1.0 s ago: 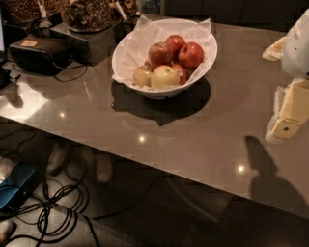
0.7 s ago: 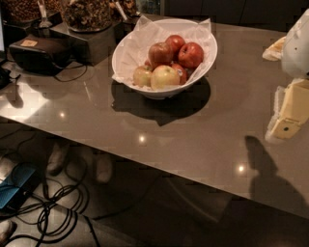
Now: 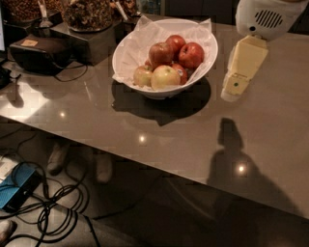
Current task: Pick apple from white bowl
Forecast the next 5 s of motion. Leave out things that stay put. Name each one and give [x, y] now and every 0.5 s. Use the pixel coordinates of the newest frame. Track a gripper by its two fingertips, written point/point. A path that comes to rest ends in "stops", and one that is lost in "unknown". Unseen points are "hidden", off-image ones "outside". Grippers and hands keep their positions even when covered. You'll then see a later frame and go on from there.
robot gripper with yellow fingers: [228, 98]/[241, 27] [211, 90]/[225, 21] [195, 82]/[211, 16] [181, 74]/[198, 12] [168, 66]/[185, 9] [158, 58]/[178, 8] [152, 56]/[173, 13] [146, 55]/[170, 21] [146, 60]/[171, 31] [145, 66]/[171, 40] [146, 68]/[172, 42]

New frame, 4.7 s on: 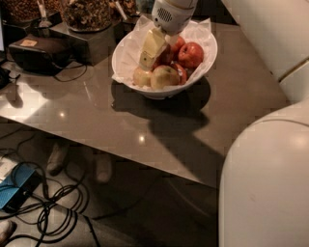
red-green apple: [161, 55] [161, 55] [161, 55] [162, 55] [162, 55] [162, 55] [162, 55] [161, 55] [161, 55] [160, 49] [160, 34]
robot gripper with yellow fingers: [144, 68]/[170, 42] [146, 67]/[172, 42] [148, 67]/[174, 42] [150, 67]/[175, 43] [149, 68]/[175, 45] [149, 70]/[174, 49] [149, 73]/[173, 52] [150, 74]/[172, 54] [151, 73]/[172, 52] [153, 67]/[172, 47] [156, 54]/[170, 33]

